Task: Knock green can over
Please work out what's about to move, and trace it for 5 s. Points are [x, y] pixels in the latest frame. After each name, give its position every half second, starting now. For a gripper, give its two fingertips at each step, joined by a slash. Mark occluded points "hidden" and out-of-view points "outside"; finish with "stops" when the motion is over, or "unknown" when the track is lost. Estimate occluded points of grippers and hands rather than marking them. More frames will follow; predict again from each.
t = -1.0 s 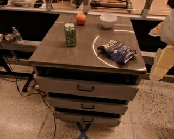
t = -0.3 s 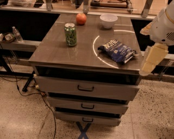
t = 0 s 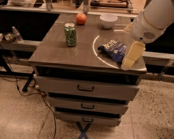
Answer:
green can: [70, 35] [70, 35] [70, 35] [70, 35] [70, 35] [70, 35] [70, 35] [72, 34] [77, 30] [86, 26] [89, 28]
robot gripper: [125, 68]/[124, 31] [108, 62]/[110, 27] [104, 60]/[107, 26] [89, 51]/[95, 20] [75, 45]/[85, 17] [68, 43]/[77, 20] [64, 42]/[73, 23] [68, 37]/[71, 28] [73, 32]/[76, 23] [82, 30]/[85, 21] [85, 33]/[88, 24]

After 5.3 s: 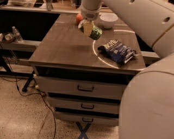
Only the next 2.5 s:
green can: [90, 30] [83, 38] [80, 42] [78, 42] stops
robot gripper: [87, 35]/[89, 26] [81, 44]/[82, 35] [77, 48]/[79, 37] [77, 48]/[80, 34] [83, 43]/[87, 25] [88, 38]/[93, 16]

